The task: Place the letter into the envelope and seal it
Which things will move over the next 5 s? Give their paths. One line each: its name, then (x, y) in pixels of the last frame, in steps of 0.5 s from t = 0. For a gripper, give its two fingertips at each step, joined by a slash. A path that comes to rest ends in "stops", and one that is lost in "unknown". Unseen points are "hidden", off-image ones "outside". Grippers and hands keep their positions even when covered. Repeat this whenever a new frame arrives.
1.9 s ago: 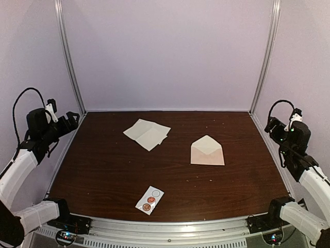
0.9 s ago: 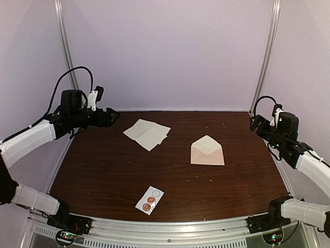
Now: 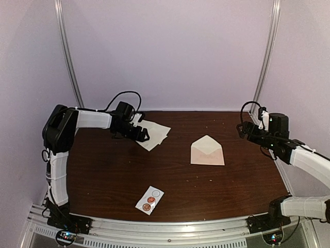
cream letter sheet: (145, 134) (145, 134) (142, 141) (137, 159) (137, 160) (137, 160) (145, 162) (152, 164) stops
cream creased paper sheet: (150, 132) (150, 132) (145, 136) (142, 138) stops
robot's left gripper: (138, 136)/(149, 139) (139, 139)/(148, 141) (135, 148)/(143, 150) (136, 171)/(144, 174) (124, 137)/(135, 138) (120, 154)/(132, 155) (129, 162)/(139, 164) (134, 164)/(144, 167) (126, 159)/(137, 160) (128, 162)/(137, 163) (130, 162)/(138, 163)
robot's right gripper: (237, 126)/(252, 132) (235, 128)/(250, 133) (235, 127)/(250, 132) (225, 128)/(240, 132) (193, 136)/(208, 137) (185, 141)/(201, 142) (183, 143)/(200, 144) (183, 146)/(198, 147) (178, 155)/(191, 156) (173, 158)/(184, 159) (171, 159)/(180, 160)

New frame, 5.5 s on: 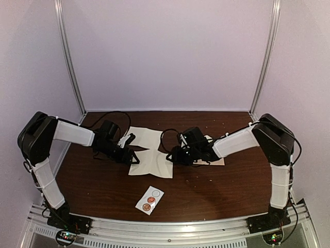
cream letter sheet: (151, 163) (153, 165) (155, 167) (156, 168) (156, 168) (155, 175) (158, 179) stops
white sheet of round seal stickers: (150, 200) (150, 200) (150, 200) (150, 200) (150, 200) (149, 201) (144, 205) stops
robot's left gripper: (132, 162)/(139, 163) (135, 164)/(140, 164) (135, 164)/(140, 165) (128, 155)/(136, 156) (130, 173)/(139, 172) (130, 169)/(139, 168) (132, 174)/(140, 172) (139, 180)/(146, 179) (140, 182)/(147, 180) stops
robot's right gripper: (167, 158)/(173, 160) (164, 158)/(168, 159) (166, 157)/(166, 157) (168, 156)/(174, 156) (169, 168)/(175, 168) (169, 181)/(175, 180) (167, 171)/(174, 171) (171, 165)/(177, 165) (167, 165)/(173, 166) (164, 166)/(169, 167) (165, 167)/(167, 168)

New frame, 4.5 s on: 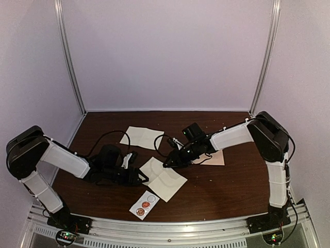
cream letter sheet: (160, 178) (159, 177) (160, 179) (166, 158) (168, 143) (168, 139) (169, 137) (169, 139) (170, 142) (171, 130) (173, 128)
robot's left gripper: (141, 181)/(148, 180) (142, 181)/(148, 179) (137, 175)/(146, 174) (126, 133)/(138, 136) (139, 120)/(150, 130) (158, 130)/(166, 143) (159, 134)/(166, 145) (162, 139)/(164, 142) (164, 144)/(164, 145) (165, 122)/(165, 122) (165, 124)/(165, 125)
robot's right gripper: (164, 166)/(169, 167) (165, 167)/(167, 168) (168, 167)/(168, 167) (170, 145)/(170, 145) (174, 128)/(174, 128) (173, 122)/(173, 122) (172, 123)/(172, 123) (171, 123)/(171, 123) (174, 115)/(183, 120) (184, 121)/(191, 122) (181, 119)/(181, 119)

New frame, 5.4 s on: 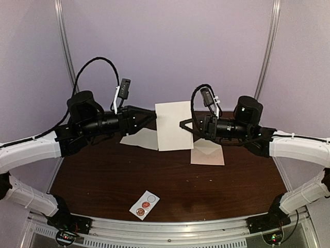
cream letter sheet: (174, 126) (170, 131) (170, 133) (170, 126) (171, 117) (171, 110) (170, 114) (159, 112) (119, 98) (111, 99) (108, 101)
robot's left gripper: (154, 113)/(156, 116) (157, 114)/(158, 115) (155, 113)/(157, 114) (154, 116)/(155, 117) (156, 132)/(156, 134) (157, 131)/(157, 133) (157, 129)/(158, 132) (160, 125)/(160, 125) (114, 99)/(114, 99) (104, 102)/(105, 102) (104, 103)/(105, 103)
robot's right gripper: (180, 124)/(180, 124) (176, 128)/(176, 128) (175, 131)/(175, 131) (175, 126)/(175, 126) (177, 109)/(177, 109) (177, 109)/(177, 109) (176, 113)/(176, 113) (173, 122)/(176, 122) (200, 134)/(211, 137) (211, 151)/(222, 155) (209, 157)/(219, 159)

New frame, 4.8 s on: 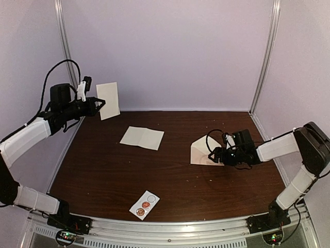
cream letter sheet: (108, 101) (108, 101) (108, 102) (108, 102) (108, 102) (109, 102) (109, 102) (118, 105) (142, 109) (151, 116) (163, 120)
peach envelope: (207, 152) (206, 157) (207, 174) (207, 174) (207, 174) (202, 174) (184, 179) (181, 180) stops
robot's left gripper: (104, 103)/(105, 103) (104, 103)/(105, 103) (105, 103)/(105, 103) (105, 104)/(105, 104) (105, 104)/(105, 104) (105, 104)/(105, 104) (105, 104)/(105, 104) (113, 107)/(113, 107) (136, 112)/(136, 112) (147, 121)/(147, 121) (148, 121)/(148, 122)
robot's right gripper: (209, 156)/(220, 159) (205, 163)/(216, 166) (184, 175)/(195, 177) (191, 163)/(206, 162) (197, 174)/(211, 170) (191, 178)/(204, 174) (174, 183)/(186, 179) (164, 152)/(180, 150) (157, 126)/(163, 122) (159, 119)/(160, 117) (161, 117)/(161, 117)

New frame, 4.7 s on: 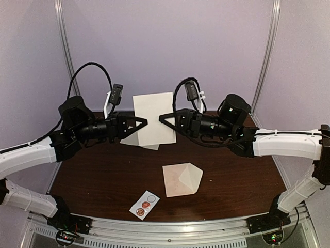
cream letter sheet: (155, 119) (169, 120) (185, 140) (199, 166) (199, 172) (198, 174) (197, 175) (196, 175) (196, 175) (192, 176) (188, 178)
robot's left gripper: (147, 121)/(147, 121) (144, 118)/(149, 123) (136, 134)/(148, 132) (151, 165)/(162, 164) (161, 176)/(170, 175) (163, 181)/(171, 180) (164, 181)/(172, 180) (166, 181)/(173, 180) stops
robot's right gripper: (160, 118)/(160, 117) (169, 114)/(169, 114) (187, 153)/(187, 153) (200, 162)/(200, 162) (203, 168)/(203, 168) (203, 172)/(203, 172) (203, 173)/(203, 173) (203, 173)/(203, 173) (201, 172)/(201, 172) (198, 173)/(198, 173) (192, 175)/(192, 175)

